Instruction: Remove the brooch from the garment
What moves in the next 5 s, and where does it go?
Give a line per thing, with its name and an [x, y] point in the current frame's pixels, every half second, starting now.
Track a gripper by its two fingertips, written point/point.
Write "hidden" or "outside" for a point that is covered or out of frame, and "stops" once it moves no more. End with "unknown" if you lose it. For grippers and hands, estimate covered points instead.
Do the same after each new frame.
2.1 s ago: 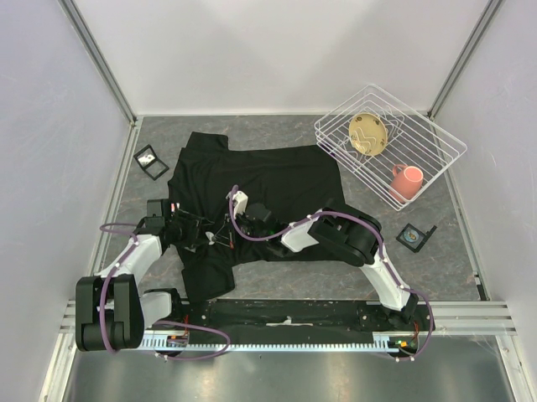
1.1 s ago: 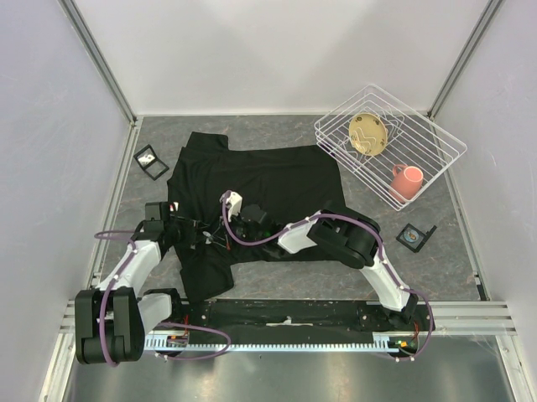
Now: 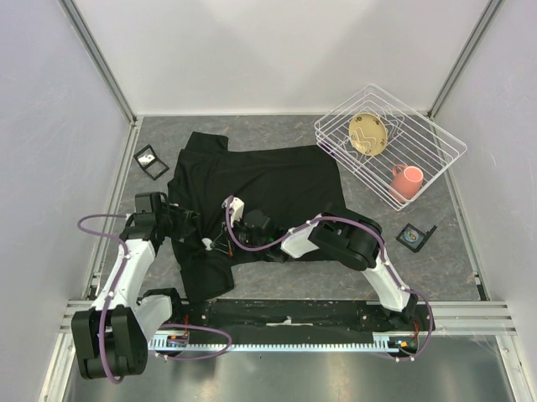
round white brooch: [207, 244] [205, 240] [223, 230] [241, 220] [265, 231] [262, 232] [260, 232] [260, 231] [258, 227] [254, 221] [252, 221]
robot's left gripper: [194, 228]/[198, 214] [192, 243]/[195, 233] [177, 242]/[177, 235] [184, 229]/[190, 213] [237, 220]/[244, 220] [252, 229]/[254, 233] [254, 232]/[255, 234] [255, 233]/[255, 233] [253, 229]/[253, 229] [248, 223]/[248, 223] [248, 224]/[248, 224]
robot's right gripper: [212, 246]/[212, 246] [208, 241]/[208, 241] [213, 234]/[213, 234] [243, 223]/[243, 223] [272, 232]/[272, 232] [268, 234]/[268, 234] [266, 232]/[266, 232] [265, 234]/[265, 234] [261, 239]/[262, 233] [253, 233]/[257, 227] [250, 230]/[253, 226]

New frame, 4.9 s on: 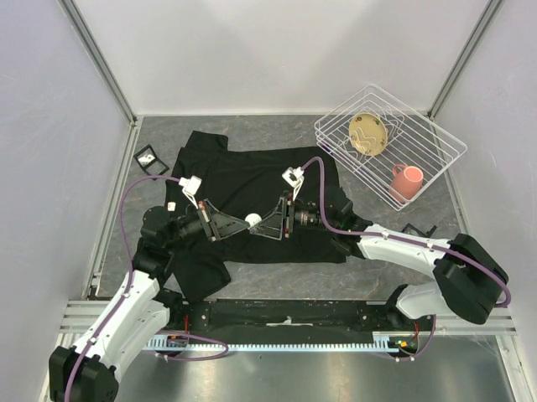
robot's left gripper: [248, 224]/[248, 224] [247, 225]/[247, 225] [245, 229]/[245, 229] [242, 228]/[242, 228] [239, 227]/[239, 227] [238, 227]/[238, 227] [239, 221]/[239, 221] [240, 226]/[240, 226] [241, 230]/[241, 230] [204, 192]/[204, 192] [180, 168]/[180, 168]
robot's right gripper: [250, 231]/[253, 226] [249, 230]/[250, 228] [246, 235]/[247, 234] [244, 233]/[244, 233] [242, 231]/[242, 231] [241, 229]/[241, 230] [251, 230]/[258, 225] [251, 224]/[256, 214] [250, 236]/[250, 228] [266, 217]/[279, 208] [279, 230]/[294, 222]

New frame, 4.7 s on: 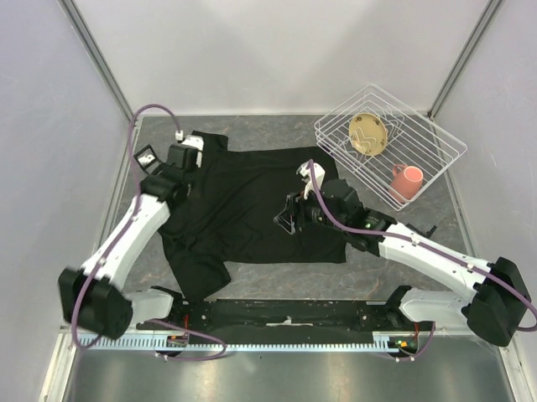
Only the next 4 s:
robot's left gripper: [188, 187]/[188, 187] [167, 150]/[167, 150] [157, 156]/[157, 156] [156, 159]/[156, 159] [156, 160]/[156, 160] [154, 162]/[154, 162] [155, 166]/[155, 166] [154, 166]/[159, 169] [166, 152]/[176, 155]
robot's right gripper: [274, 219]/[289, 210] [281, 229]/[296, 220] [285, 225]/[300, 215] [285, 225]/[300, 215] [285, 225]/[300, 215] [285, 225]/[300, 215] [285, 226]/[300, 216] [284, 226]/[299, 216] [287, 226]/[304, 218]

